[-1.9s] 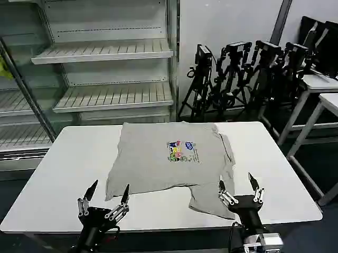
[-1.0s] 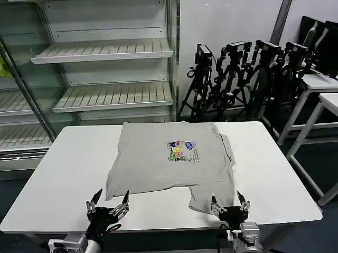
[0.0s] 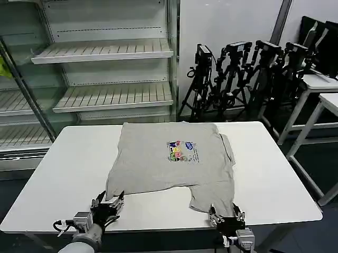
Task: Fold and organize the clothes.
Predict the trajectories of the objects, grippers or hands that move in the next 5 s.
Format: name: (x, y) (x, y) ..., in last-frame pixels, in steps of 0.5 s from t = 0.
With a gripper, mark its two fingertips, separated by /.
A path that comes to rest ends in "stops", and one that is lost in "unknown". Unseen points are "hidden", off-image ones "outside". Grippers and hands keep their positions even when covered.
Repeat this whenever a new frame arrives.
robot's left gripper: (114, 193)/(116, 193) (115, 194)/(117, 194) (115, 194)/(116, 194) (106, 190)/(108, 190) (110, 183)/(112, 183) (116, 172)/(117, 172) (108, 163)/(125, 165) (106, 163)/(123, 165) (119, 176)/(119, 176) (122, 180)/(122, 180) (121, 183)/(122, 183)
robot's right gripper: (219, 203)/(219, 203) (220, 202)/(220, 202) (228, 201)/(228, 201) (235, 187)/(235, 187) (229, 167)/(229, 167) (220, 149)/(220, 149) (205, 145)/(222, 143) (209, 150)/(226, 147) (223, 168)/(231, 167) (227, 175)/(227, 175) (231, 180)/(231, 180)

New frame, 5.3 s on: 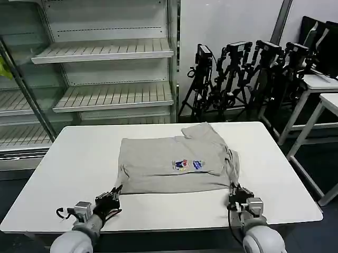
gray printed T-shirt: (180, 162) (181, 173) (181, 177) (181, 177) (181, 177) (181, 176) (180, 175) (180, 175) (180, 175) (180, 179) (181, 185)
robot's left gripper: (121, 187)/(121, 187) (108, 196)/(128, 199) (98, 180)/(119, 182) (105, 158)/(123, 159) (117, 150)/(133, 151) (127, 148)/(127, 148) (126, 150)/(127, 150) (126, 149)/(126, 149) (123, 145)/(124, 145) (121, 155)/(122, 155) (113, 169)/(130, 172)
robot's right gripper: (234, 189)/(234, 189) (230, 194)/(252, 191) (233, 165)/(254, 163) (221, 137)/(239, 136) (216, 131)/(232, 129) (217, 136)/(217, 136) (213, 140)/(213, 140) (214, 134)/(214, 134) (219, 127)/(219, 127) (227, 145)/(227, 145) (220, 167)/(238, 166)

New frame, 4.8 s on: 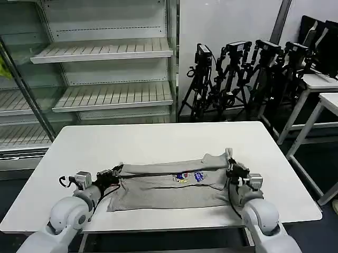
gray printed T-shirt: (181, 184) (181, 185) (182, 186) (182, 186) (182, 186) (182, 186) (157, 186) (147, 186) (169, 184) (174, 184) (175, 184)
robot's left gripper: (122, 166)/(123, 166) (113, 175)/(129, 177) (108, 178)/(126, 178) (114, 183)/(129, 180) (124, 181)/(125, 181) (125, 182)/(126, 182) (97, 178)/(98, 178) (99, 165)/(100, 165) (162, 164)/(165, 161) (182, 164)/(191, 154) (157, 166)/(169, 158)
robot's right gripper: (228, 160)/(228, 160) (225, 170)/(243, 170) (237, 175)/(258, 175) (242, 180)/(264, 180) (243, 181)/(266, 182) (244, 180)/(267, 181) (243, 179)/(266, 179) (242, 183)/(265, 183) (242, 185)/(264, 185) (239, 182)/(261, 182) (234, 181)/(256, 180)

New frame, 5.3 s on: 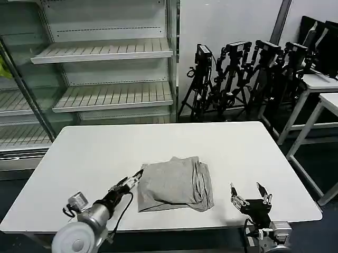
gray printed T-shirt: (175, 184) (175, 184) (175, 184) (172, 185) (167, 185) (159, 180) (152, 175) (156, 174) (168, 175) (180, 176) (184, 176)
robot's left gripper: (130, 177)/(143, 170) (134, 188)/(147, 182) (153, 181)/(153, 181) (154, 181)/(154, 181) (140, 175)/(141, 175) (84, 161)/(85, 161) (142, 161)/(143, 161) (193, 159)/(204, 151) (199, 148)/(214, 143) (149, 147)/(167, 147) (114, 165)/(136, 166)
robot's right gripper: (231, 181)/(253, 180) (235, 183)/(257, 182) (239, 184)/(261, 184) (239, 184)/(262, 184) (241, 181)/(264, 181) (235, 178)/(258, 177) (239, 179)/(262, 179) (237, 182)/(260, 181) (235, 179)/(258, 178) (235, 173)/(259, 171) (234, 172)/(259, 170)

